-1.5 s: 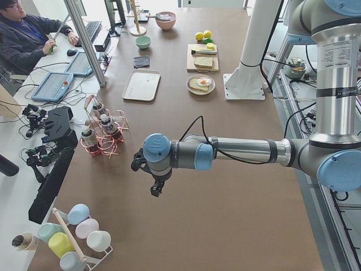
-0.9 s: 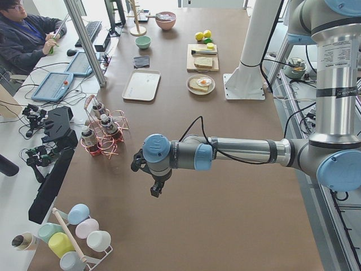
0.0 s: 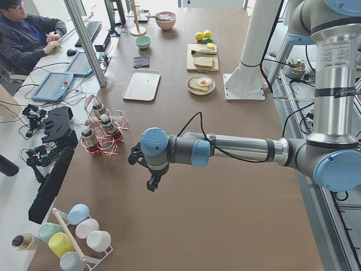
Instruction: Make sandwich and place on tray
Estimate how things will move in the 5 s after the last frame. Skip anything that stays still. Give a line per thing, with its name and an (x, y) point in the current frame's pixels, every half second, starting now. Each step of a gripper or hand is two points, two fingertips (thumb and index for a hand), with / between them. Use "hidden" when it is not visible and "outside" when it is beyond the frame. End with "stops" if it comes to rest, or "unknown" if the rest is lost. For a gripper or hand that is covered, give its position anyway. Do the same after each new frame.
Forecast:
hand on the left: (56, 42)/(60, 45) (55, 38)/(59, 42) (55, 34)/(58, 39) (52, 31)/(56, 36) (49, 33)/(51, 37) stops
hand on the right: (50, 36)/(47, 38) (51, 38)/(48, 42) (51, 40)/(48, 45) stops
robot's left gripper: (156, 186)/(166, 168) (146, 170)/(158, 154) (144, 144)/(156, 130) (155, 131)/(162, 117) (168, 116)/(171, 102) (177, 107)/(178, 94) (180, 104)/(181, 91) stops
robot's right gripper: (190, 3)/outside (188, 3)/outside (188, 3)/(185, 1) (186, 7)/(184, 5) (186, 25)/(186, 21) (192, 41)/(193, 37) (202, 51)/(204, 48) (209, 56)/(210, 53) (210, 57)/(211, 55) (211, 59)/(212, 57) (210, 60)/(211, 58)

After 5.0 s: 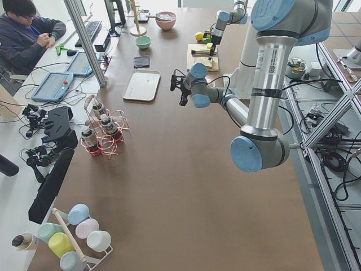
plain bread slice: (204, 62) (200, 60) (197, 59) (195, 58) (193, 61) hidden hidden hidden (200, 80) stops
robot's right gripper: (210, 60)/(211, 58) (209, 58)/(209, 58) (206, 54)/(206, 54) (198, 49)/(198, 49) (197, 52)/(197, 52) (204, 66)/(204, 66) (204, 74)/(204, 74) (204, 74)/(204, 74) (206, 74)/(206, 74) (206, 74)/(207, 73) (189, 62)/(192, 58)

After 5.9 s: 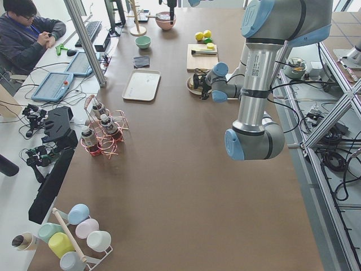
plain bread slice: (200, 81) (200, 81) (200, 81) (199, 80) (198, 79) (190, 77) (176, 74) (161, 75) (146, 78) (137, 80) (137, 80)
round white plate: (201, 85) (201, 85) (201, 85) (200, 84) (199, 83) (191, 81) (178, 77) (164, 78) (149, 80) (139, 82) (140, 83)
bread slice with fried egg: (200, 84) (200, 84) (200, 84) (199, 83) (197, 82) (190, 80) (177, 76) (162, 78) (147, 81) (138, 83) (138, 84)
robot's left gripper: (200, 98)/(199, 87) (200, 98)/(200, 90) (200, 98)/(200, 92) (200, 97)/(199, 93) (199, 94)/(199, 94) (195, 91)/(195, 91) (181, 88)/(181, 88) (158, 86)/(158, 85) (140, 89)/(140, 88) (138, 89)/(138, 89) (140, 90)/(142, 81)
robot's right gripper: (173, 25)/(173, 19) (177, 17)/(177, 12) (178, 16)/(178, 11) (177, 16)/(177, 11) (177, 15)/(178, 10) (178, 15)/(178, 10) (179, 16)/(180, 10) (182, 16)/(182, 11) stops

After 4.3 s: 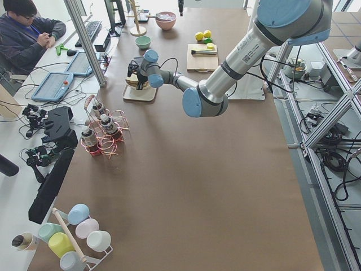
robot's left gripper: (138, 90)/(138, 90) (139, 90)/(140, 84) (146, 93)/(149, 81) (158, 105)/(161, 92) (156, 133)/(163, 120) (151, 168)/(161, 153) (166, 194)/(173, 175) (173, 200)/(179, 180) (175, 203)/(180, 183) (176, 204)/(181, 184) (177, 205)/(182, 185)
robot's right gripper: (183, 16)/(184, 11) (183, 16)/(184, 11) (184, 16)/(185, 11) (184, 14)/(185, 8) (187, 8)/(187, 3) (190, 6)/(191, 0) stops

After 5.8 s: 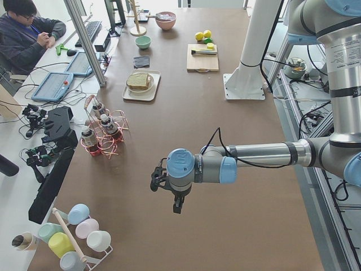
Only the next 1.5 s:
hand on the right: (50, 42)/(47, 47) (58, 36)/(58, 40) (66, 31)/(68, 32) (72, 27)/(76, 27)

